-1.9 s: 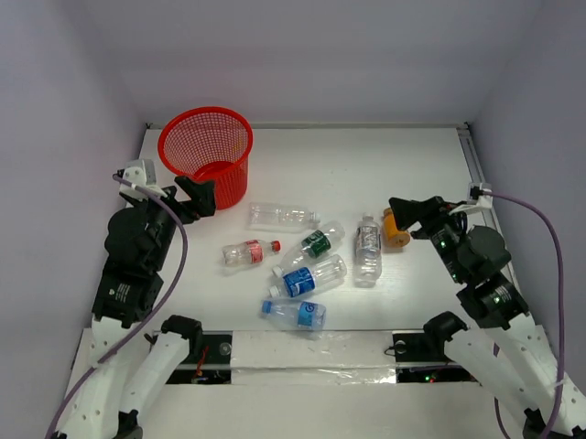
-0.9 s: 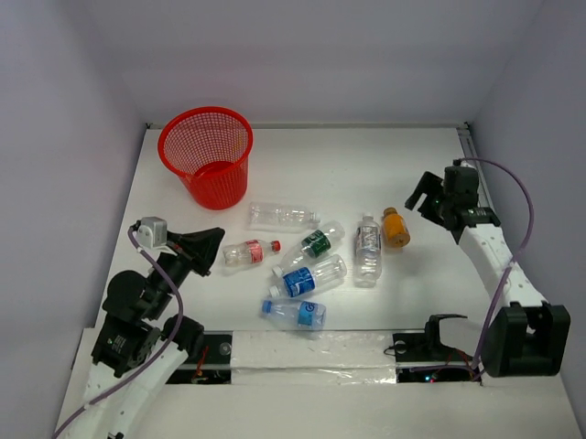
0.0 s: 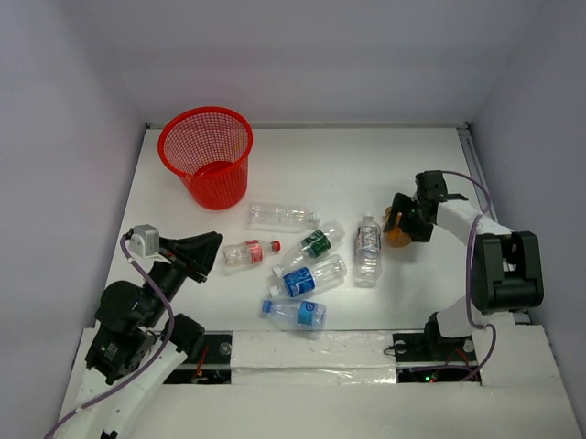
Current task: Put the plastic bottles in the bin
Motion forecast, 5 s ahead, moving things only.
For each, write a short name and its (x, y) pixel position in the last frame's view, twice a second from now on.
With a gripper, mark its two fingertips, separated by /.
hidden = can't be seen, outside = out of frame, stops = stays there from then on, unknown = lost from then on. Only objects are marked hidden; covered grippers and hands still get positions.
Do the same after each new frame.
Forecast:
small orange bottle: (396, 229) (407, 199) (260, 122) (226, 120) (219, 156) (224, 179) (220, 181) (221, 180) (225, 177) stops
red-label cola bottle: (249, 252) (249, 252) (249, 252) (249, 252) (249, 252) (249, 252) (249, 252) (249, 252) (251, 251) (250, 251) (239, 228)
left gripper: (220, 232)/(223, 236) (217, 230)/(221, 233) (211, 227)/(214, 229) (209, 224)/(214, 226) (217, 222)/(221, 225) (212, 225)/(246, 235) (217, 233)/(254, 248) (220, 230)/(254, 247) (219, 225)/(249, 246) (220, 228)/(245, 246) (213, 212)/(230, 227)
right gripper: (385, 230)/(409, 236) (394, 205)/(416, 212) (250, 138)/(275, 144) (217, 132)/(242, 140) (220, 134)/(238, 143) (280, 169)/(285, 168) (314, 204)/(317, 201) (312, 219)/(315, 215) (310, 224)/(313, 221) stops

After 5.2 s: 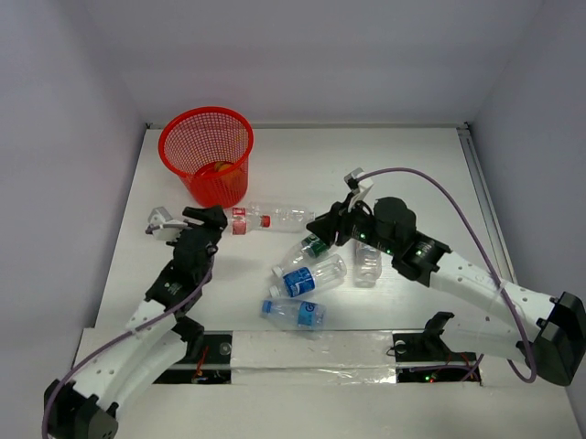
red-label cola bottle: (235, 220) (213, 167) (198, 142) (207, 180) stops
tall clear bottle with white label: (368, 251) (368, 251) (368, 251) (368, 251) (368, 251) (368, 251) (372, 242) (389, 208) (373, 172) (269, 101) (228, 111)
left gripper: (211, 207)/(225, 220) (180, 148)/(206, 163) (146, 119)/(211, 128) (155, 127)/(217, 127) (198, 160)/(243, 152) (267, 222)/(298, 226) (278, 226)/(309, 231) (293, 226)/(326, 235) (297, 225)/(333, 236) (298, 222)/(337, 239) (298, 221)/(338, 241)
right gripper: (306, 227)/(309, 223) (308, 224)/(311, 220) (310, 224)/(313, 220) (316, 222)/(321, 221) (333, 224)/(346, 227) (353, 236)/(379, 241) (359, 231)/(383, 236) (379, 196)/(399, 207) (363, 159)/(384, 173) (256, 88)/(279, 101) (216, 95)/(239, 108)

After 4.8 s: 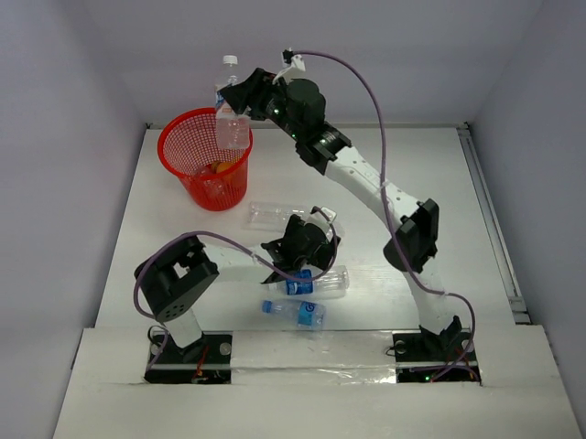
tall clear bottle with white label: (232, 106) (222, 118) (211, 164) stops
green-label bottle: (313, 248) (314, 247) (314, 247) (310, 240) (297, 208) (234, 140) (187, 113) (184, 144) (186, 165) stops
left gripper: (298, 221)/(338, 241) (298, 221)/(337, 241) (298, 221)/(337, 241) (297, 218)/(329, 234) (283, 200)/(314, 209) (223, 143)/(253, 140) (159, 116)/(198, 96) (142, 123)/(190, 95) (161, 129)/(201, 110) (213, 163)/(226, 164) (214, 196)/(222, 198)
right gripper: (220, 91)/(243, 105) (210, 101)/(233, 112) (209, 109)/(240, 121) (242, 98)/(270, 108) (319, 138)/(334, 139) (344, 186)/(353, 182) (341, 211)/(348, 206) (337, 221)/(342, 217) (320, 236)/(327, 234) (279, 232)/(306, 238) (252, 216)/(278, 232)

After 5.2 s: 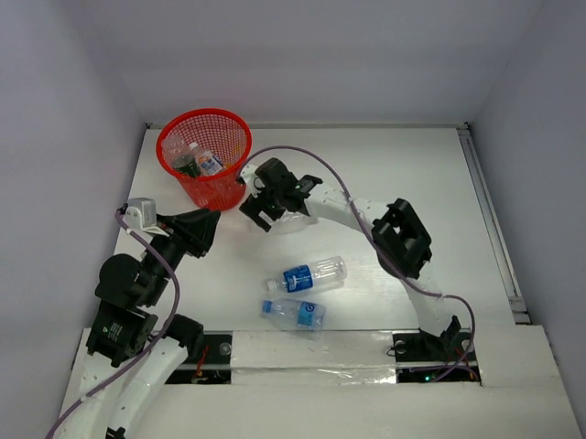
clear unlabeled bottle: (285, 220) (293, 229) (289, 173) (226, 86) (218, 128) (218, 143) stops
blue-label bottle with white cap: (308, 275) (309, 279) (309, 279) (309, 279) (309, 279) (309, 279) (309, 279) (309, 279) (309, 280) (308, 276) (301, 236)
left gripper: (215, 209)/(221, 212) (210, 212)/(223, 216) (210, 213)/(224, 217) (201, 215)/(216, 218) (206, 214)/(223, 218) (221, 210)/(238, 215) (258, 212)/(277, 221) (289, 238)/(318, 248) (314, 252)/(345, 263) (322, 248)/(350, 259) (302, 199)/(332, 206)
right gripper: (241, 209)/(267, 230) (250, 214)/(277, 232) (254, 168)/(279, 188) (212, 82)/(240, 79) (203, 118)/(231, 122) (217, 111)/(242, 117) (300, 129)/(313, 129) (327, 177)/(351, 172) (349, 197)/(374, 191) (354, 203)/(379, 198) (359, 209)/(382, 203)

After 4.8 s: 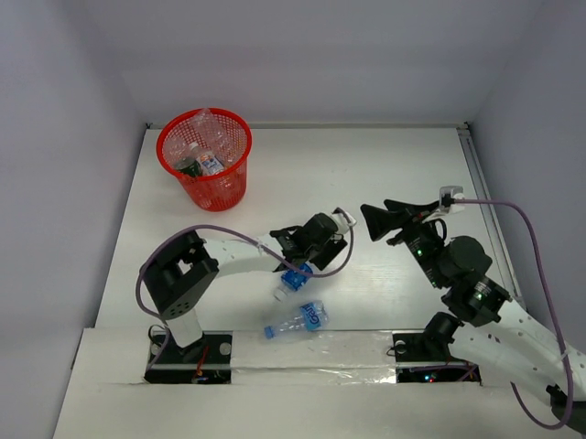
blue-label bottle with white cap: (305, 269) (295, 187) (206, 115) (203, 131) (205, 147) stops
small bottle with blue cap: (298, 320) (286, 305) (270, 293) (255, 286) (248, 284) (255, 282) (255, 251) (236, 140) (232, 130) (233, 144) (233, 145)
left gripper: (318, 236)/(344, 244) (280, 145)/(315, 151) (150, 91)/(190, 66) (150, 105)/(190, 85) (145, 120)/(200, 94) (162, 134)/(197, 122) (160, 185)/(191, 177) (159, 211)/(191, 203) (160, 215)/(190, 207) (160, 215)/(192, 207) (162, 213)/(195, 204)
right gripper: (361, 206)/(385, 200) (356, 213)/(378, 206) (337, 227)/(354, 216) (313, 248)/(329, 234) (266, 282)/(282, 259) (244, 274)/(269, 270) (239, 236)/(264, 238) (223, 121)/(249, 120) (211, 103)/(239, 108) (215, 109)/(240, 109) (318, 145)/(328, 142)

